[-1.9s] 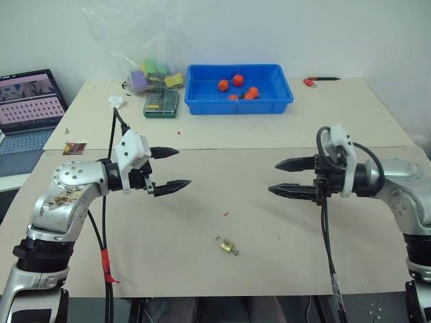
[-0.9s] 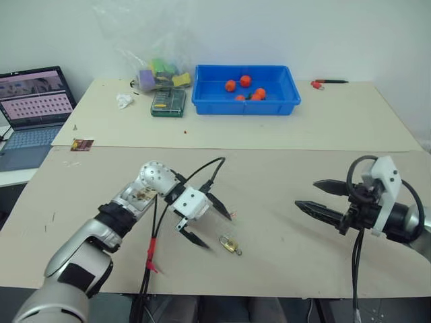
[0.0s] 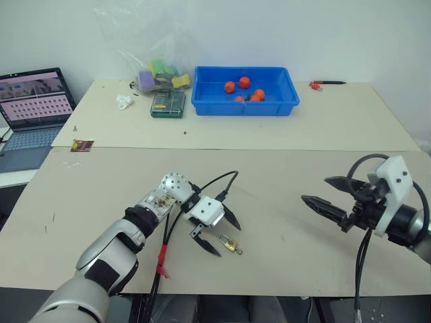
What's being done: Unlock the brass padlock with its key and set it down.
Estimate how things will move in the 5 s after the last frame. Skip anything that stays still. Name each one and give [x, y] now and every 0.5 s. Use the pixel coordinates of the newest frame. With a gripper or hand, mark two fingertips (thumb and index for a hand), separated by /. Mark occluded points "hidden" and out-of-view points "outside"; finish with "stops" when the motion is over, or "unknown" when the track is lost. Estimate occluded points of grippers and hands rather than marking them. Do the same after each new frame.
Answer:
brass padlock: [228, 244] [230, 244] [241, 227] [231, 219] [220, 210] [216, 204] [219, 201] [222, 198] [224, 196] [222, 196] [223, 199]
small silver key: [238, 252] [238, 251] [251, 232] [242, 222] [233, 211] [229, 205] [232, 202] [235, 199] [235, 199] [232, 201] [234, 204]
left gripper: [240, 230]/[221, 256] [234, 238]/[227, 248] [245, 221]/[238, 230] [233, 213]/[229, 222] [221, 204]/[220, 215] [217, 198]/[217, 209] [220, 195]/[219, 206] [223, 192]/[221, 203] [225, 190]/[223, 199] [223, 190]/[221, 199] [224, 194]/[222, 203]
right gripper: [324, 180]/[301, 196] [327, 178]/[302, 195] [318, 178]/[295, 194] [289, 186]/[273, 200] [260, 194]/[251, 205] [239, 201]/[236, 209] [238, 200]/[235, 205] [237, 198]/[235, 202] [234, 199]/[232, 202] [230, 201]/[228, 205] [231, 202]/[229, 209]
human hand: outside outside outside outside outside [31, 169]/[26, 158] [31, 169]/[25, 158] [31, 169]/[25, 158] [30, 169]/[24, 159] [28, 167]/[19, 158] [27, 165]/[17, 157]

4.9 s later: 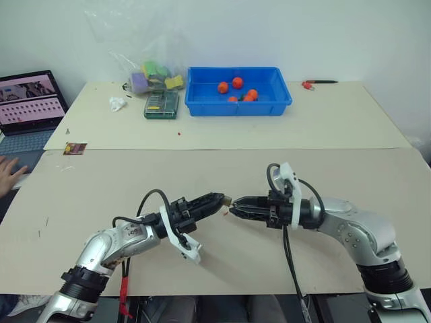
brass padlock: [224, 200] [223, 196] [222, 193] [221, 190] [221, 188] [217, 188] [225, 188] [229, 192] stops
small silver key: [234, 205] [234, 200] [233, 196] [233, 193] [232, 191] hidden hidden hidden hidden hidden hidden
left gripper: [224, 194]/[222, 204] [223, 191]/[222, 201] [222, 187]/[222, 198] [222, 184]/[222, 196] [221, 183]/[221, 196] [218, 175]/[224, 198] [197, 180]/[212, 206] [200, 181]/[216, 201] [201, 178]/[218, 196] [206, 178]/[210, 182] [223, 175]/[225, 178]
right gripper: [232, 203]/[229, 210] [231, 195]/[227, 203] [230, 188]/[226, 195] [227, 185]/[222, 193] [224, 186]/[219, 195] [221, 185]/[217, 192] [229, 185]/[225, 192] [233, 188]/[228, 195] [234, 188]/[228, 196] stops
human hand: [27, 167]/[17, 158] [25, 158]/[16, 151] [23, 149]/[14, 144] [25, 156]/[19, 148] [27, 177]/[27, 162] [25, 180]/[26, 163] [22, 182]/[25, 166] [19, 184]/[25, 168] [20, 184]/[25, 169] [20, 182]/[25, 169] [17, 187]/[22, 173]

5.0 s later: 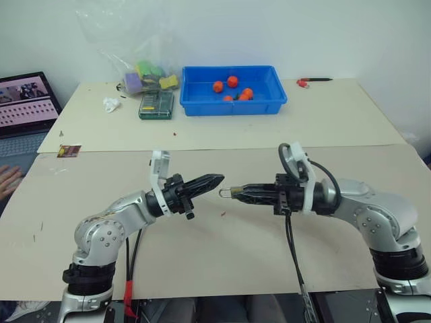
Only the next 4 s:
brass padlock: [232, 192] [234, 192] [234, 193] [237, 191] [241, 190] [247, 192] [238, 196] [233, 205] [236, 209]
left gripper: [223, 175]/[225, 178] [229, 184]/[230, 187] [234, 196]/[236, 199] [232, 197]/[234, 200] [230, 199]/[232, 202] [214, 189]/[224, 207] [198, 178]/[216, 207] [202, 173]/[224, 197] [195, 166]/[218, 184]
right gripper: [236, 188]/[232, 196] [238, 188]/[234, 196] [238, 188]/[234, 195] [241, 186]/[236, 193] [245, 184]/[240, 191] [250, 186]/[246, 192] [240, 191]/[237, 195] [241, 196]/[239, 200] [257, 197]/[255, 201]

